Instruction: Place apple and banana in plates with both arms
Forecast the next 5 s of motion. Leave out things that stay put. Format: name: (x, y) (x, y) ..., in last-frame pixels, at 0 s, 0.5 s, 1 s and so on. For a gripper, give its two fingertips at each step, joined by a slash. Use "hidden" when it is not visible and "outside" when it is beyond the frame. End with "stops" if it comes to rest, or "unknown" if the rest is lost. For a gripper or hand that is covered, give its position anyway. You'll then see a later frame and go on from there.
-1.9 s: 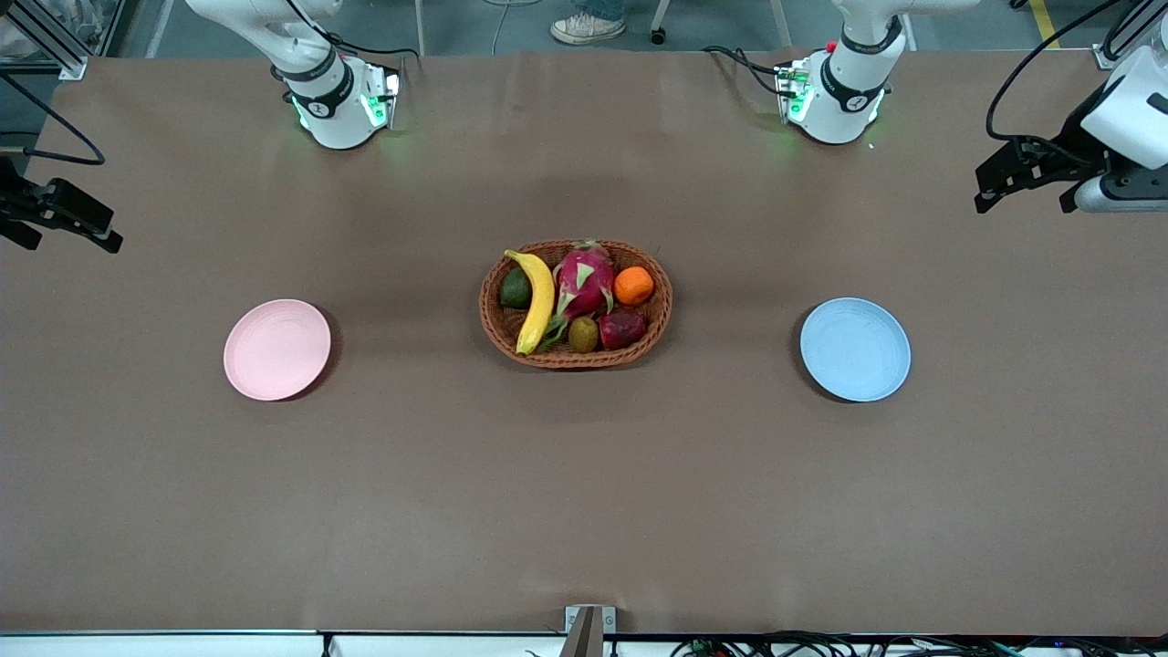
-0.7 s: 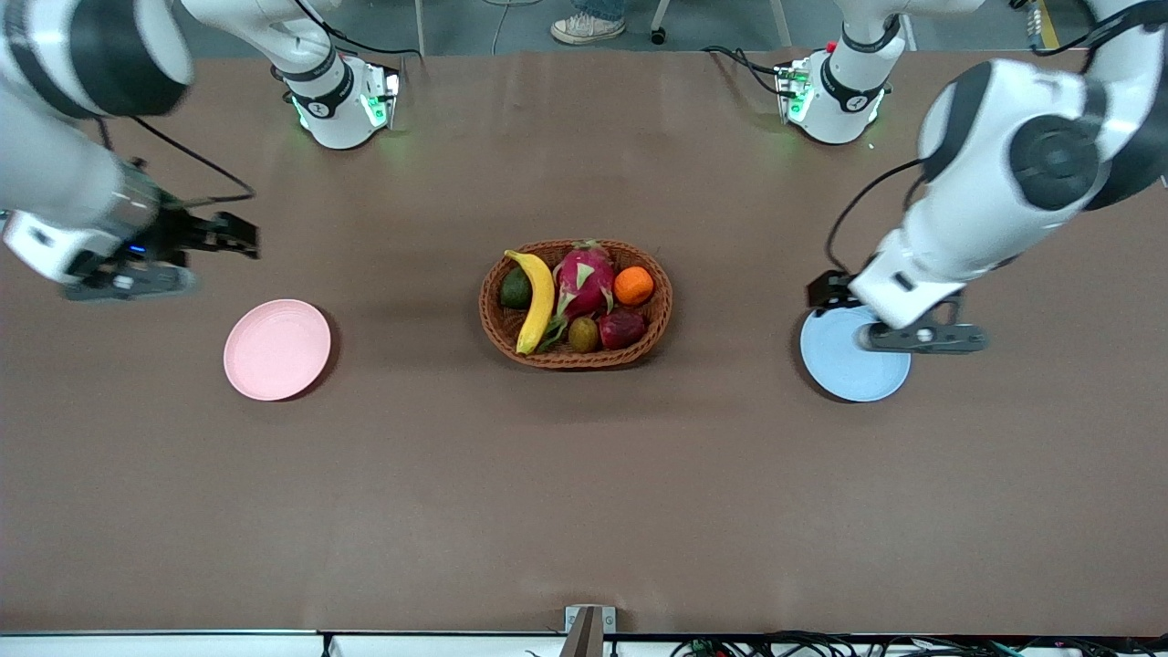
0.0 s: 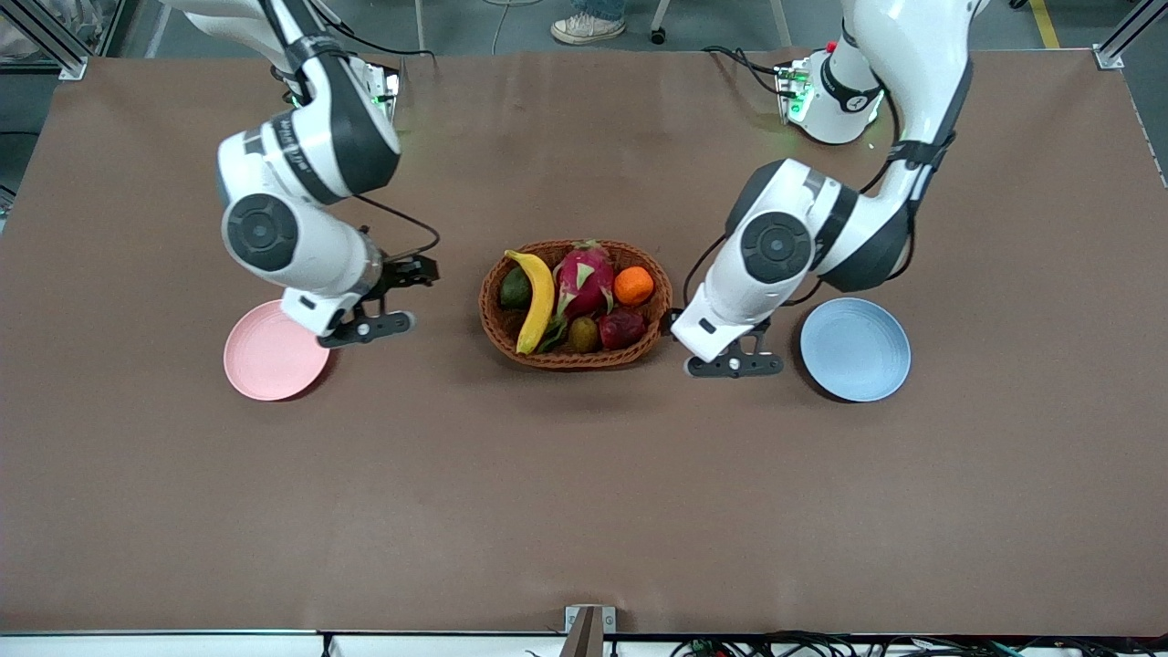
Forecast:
yellow banana: (537, 301) (537, 301) (537, 301) (537, 301) (537, 301) (537, 301) (537, 301) (537, 301) (535, 298) (506, 304) (348, 339)
red apple: (620, 328) (620, 328) hidden hidden hidden hidden (725, 367) (819, 370) (864, 356) (855, 351) (868, 370)
robot's left gripper: (679, 336)/(733, 334) (632, 343)/(681, 330) (607, 341)/(652, 323) (601, 339)/(645, 322) (601, 338)/(640, 323) (607, 343)/(649, 326) (693, 376)/(735, 354) (805, 384)/(848, 366) (852, 367)/(894, 353) (837, 360)/(877, 347) (848, 367)/(893, 351)
robot's right gripper: (370, 293)/(425, 281) (442, 298)/(492, 288) (483, 312)/(529, 309) (507, 317)/(550, 316) (513, 318)/(549, 318) (515, 317)/(549, 317) (516, 317)/(550, 317) (520, 315)/(551, 315) (528, 313)/(551, 313) (516, 322)/(540, 324) (337, 354)/(363, 355)

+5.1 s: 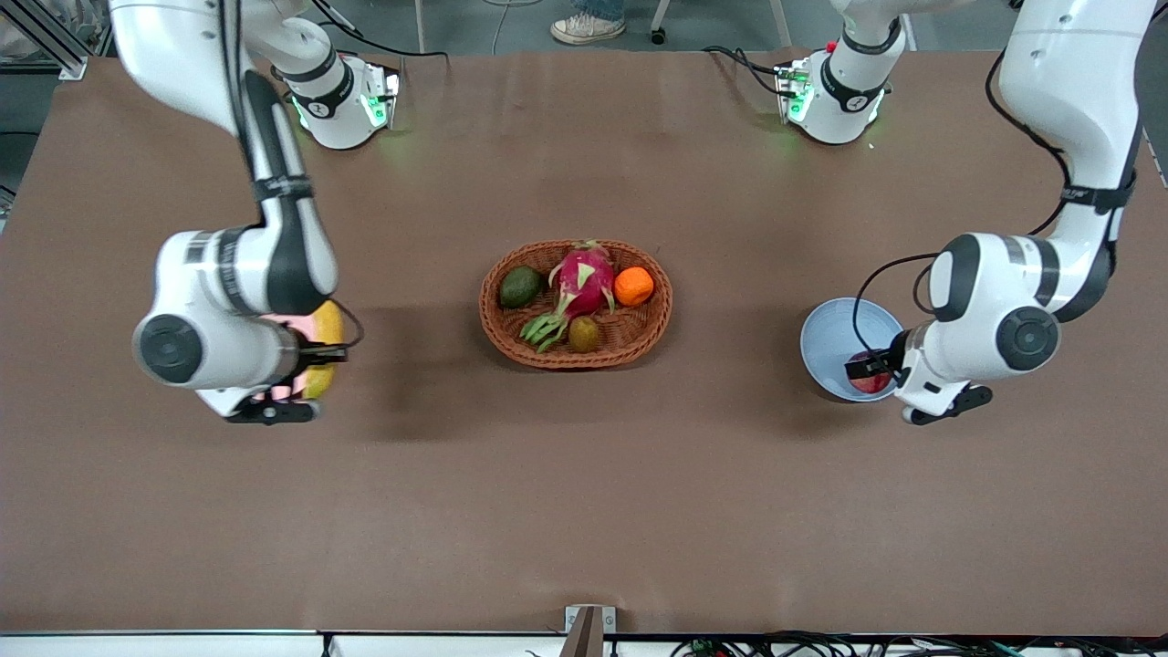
yellow banana: (319, 345) (266, 338) (266, 343) stops
robot's left gripper: (854, 368)/(900, 351) (914, 365)/(968, 346) (987, 297)/(1056, 276) (996, 227)/(1073, 217) (979, 227)/(1056, 219) (963, 225)/(1041, 220) stops
robot's right gripper: (314, 355)/(340, 354) (256, 349)/(280, 346) (264, 352)/(287, 349) (243, 357)/(288, 352) (153, 348)/(213, 340) (98, 312)/(166, 308) (60, 329)/(131, 326) (5, 303)/(86, 298) (13, 274)/(89, 275) (36, 241)/(110, 242) (50, 233)/(123, 234)

